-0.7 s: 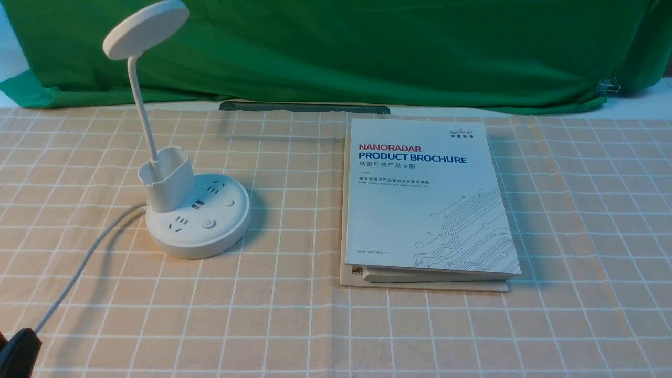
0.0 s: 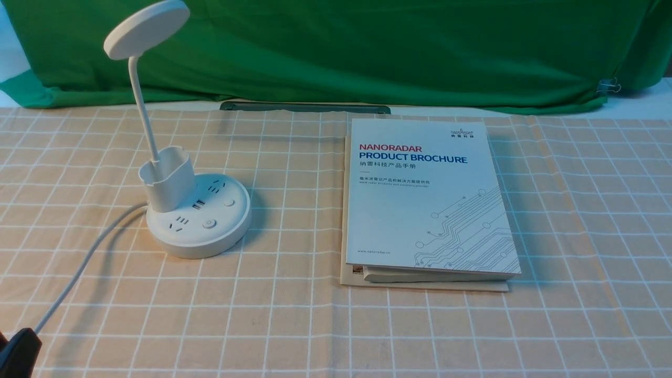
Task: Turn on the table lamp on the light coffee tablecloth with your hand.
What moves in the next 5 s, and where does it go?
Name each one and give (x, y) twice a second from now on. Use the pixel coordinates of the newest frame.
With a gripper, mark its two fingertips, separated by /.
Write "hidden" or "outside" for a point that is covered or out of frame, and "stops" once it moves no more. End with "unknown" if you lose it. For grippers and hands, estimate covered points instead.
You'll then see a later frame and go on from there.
robot's left gripper: (6, 329)/(34, 328) outside/(26, 320) outside outside (132, 263)/(146, 258) (246, 243)/(246, 243) (245, 184)/(245, 184) (246, 180)/(246, 180) (242, 181)/(243, 181) (239, 185)/(239, 185) (240, 189)/(241, 189)

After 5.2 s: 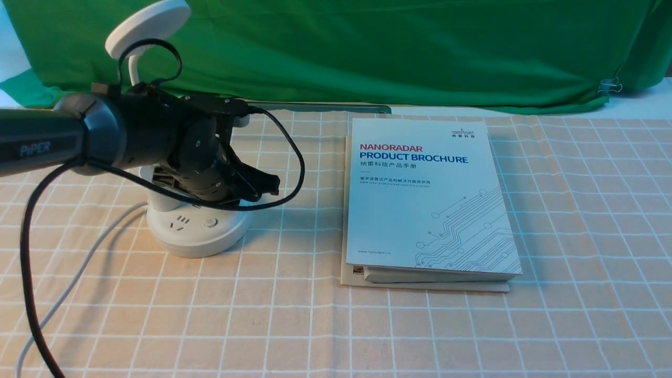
robot's left gripper: (241, 187)/(242, 187) (252, 179)/(252, 179) (171, 188)/(172, 188) (129, 184)/(130, 184) outside (13, 311)/(14, 312) (29, 329)/(29, 329) stops

